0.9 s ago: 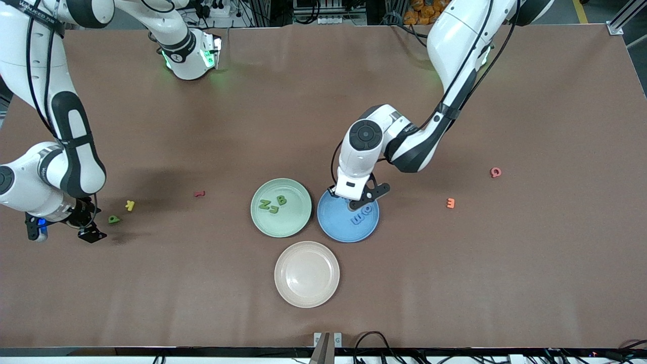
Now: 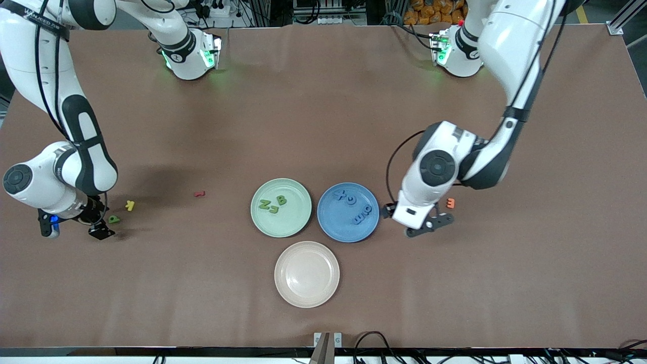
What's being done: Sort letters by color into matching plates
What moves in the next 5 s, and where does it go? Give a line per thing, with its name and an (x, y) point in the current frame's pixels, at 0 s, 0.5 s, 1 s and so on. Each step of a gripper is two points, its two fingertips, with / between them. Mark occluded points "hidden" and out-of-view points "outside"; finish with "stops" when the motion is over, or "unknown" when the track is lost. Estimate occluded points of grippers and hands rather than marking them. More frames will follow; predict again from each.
small green letter: (113, 218) (113, 218) (113, 218) (113, 218) (113, 218) hidden hidden hidden hidden hidden (272, 203)
robot's left gripper: (389, 215)/(416, 205) (426, 209)/(455, 205) (452, 188)/(482, 187) (461, 185)/(491, 183) (478, 189)/(509, 187) (507, 178)/(542, 178) (536, 155)/(576, 154) (557, 128)/(600, 130) (559, 123)/(604, 127) (561, 135)/(606, 139) (564, 138)/(609, 142)
robot's right gripper: (107, 211)/(112, 234) (112, 216)/(116, 230) (113, 219)/(115, 226) (113, 219)/(116, 226) (115, 221)/(120, 225) (122, 228)/(128, 232) (149, 232)/(157, 234) (192, 229)/(200, 229) (228, 216)/(236, 215) (252, 207)/(260, 205) (254, 206)/(271, 202)

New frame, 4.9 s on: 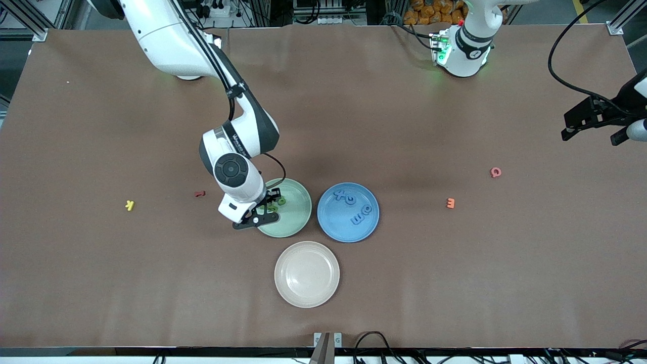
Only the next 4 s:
robot's right gripper: (255, 206)/(270, 202) (226, 216)/(254, 208) (150, 239)/(182, 231) (87, 241)/(122, 237) (30, 219)/(70, 218) outside/(35, 167) (8, 145)/(48, 149) (21, 146)/(59, 151) (26, 148)/(65, 154)

